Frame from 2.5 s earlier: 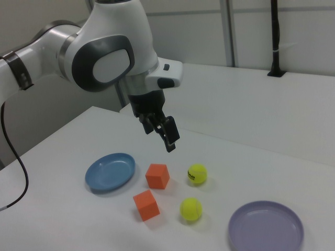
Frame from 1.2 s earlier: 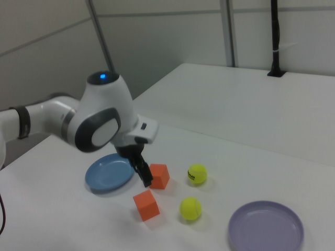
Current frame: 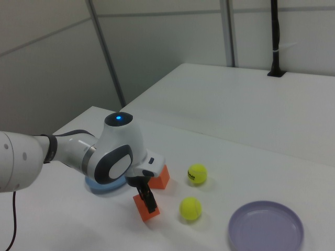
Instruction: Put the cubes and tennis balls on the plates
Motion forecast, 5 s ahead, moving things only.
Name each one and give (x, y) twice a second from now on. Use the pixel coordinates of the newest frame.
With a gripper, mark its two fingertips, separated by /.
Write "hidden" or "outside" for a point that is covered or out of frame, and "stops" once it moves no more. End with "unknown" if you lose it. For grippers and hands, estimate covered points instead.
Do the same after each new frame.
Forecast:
orange cube: (147, 205) (139, 192) (131, 178) (124, 165) (119, 167) (114, 170) (109, 172) stops
gripper: (153, 211)/(143, 192) (153, 216)/(143, 197) (154, 209)/(146, 196) (131, 170)/(121, 160) (120, 170)/(110, 163) (114, 175)/(104, 169) (117, 173)/(104, 164) (133, 157)/(116, 151) (166, 157)/(144, 154) (169, 163)/(146, 160) (170, 176)/(148, 172)

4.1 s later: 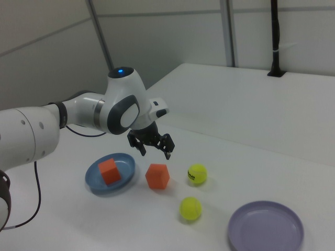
orange cube: (158, 176) (158, 176) (158, 176) (159, 176) (159, 177) (160, 177) (160, 176) (157, 176) (136, 170) (110, 162) (105, 161)
gripper: (169, 158)/(147, 155) (169, 165)/(147, 162) (170, 178)/(148, 175) (168, 181)/(146, 177) (165, 179)/(143, 176) (167, 179)/(145, 176) (168, 173)/(147, 170) (165, 174)/(151, 172) (138, 156)/(124, 154) (113, 158)/(101, 156) (114, 158)/(99, 156)

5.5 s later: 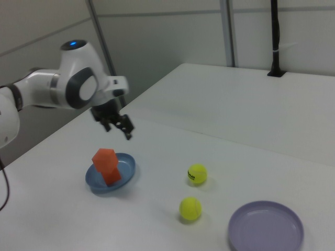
yellow tennis ball: (191, 209) (191, 209) (191, 209) (191, 209) (198, 210) (220, 212) (241, 214) (255, 216) (267, 218) (267, 220) (263, 219)
gripper: (130, 138)/(111, 131) (182, 181)/(163, 169) (190, 203)/(171, 190) (198, 214)/(179, 201) (204, 223)/(187, 211) (237, 215)/(222, 203) (254, 219)/(239, 207) (261, 235)/(246, 223) (260, 201)/(234, 185) (213, 180)/(192, 167) (206, 174)/(186, 163)

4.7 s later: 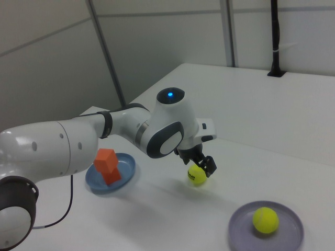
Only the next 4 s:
yellow tennis ball: (266, 220) (261, 219) (257, 217) (257, 217) (257, 216) (257, 215) (255, 213) (254, 211) (253, 211)
yellow tennis ball with black logo: (197, 174) (196, 174) (195, 173) (222, 192) (248, 211) (262, 223) (265, 231) (267, 238) (268, 244)
gripper: (209, 176)/(189, 164) (203, 173)/(183, 162) (205, 180)/(190, 171) (217, 163)/(204, 154) (256, 207)/(241, 193) outside/(262, 235) (276, 246)/(260, 230) (273, 226)/(249, 204) (203, 164)/(182, 149)

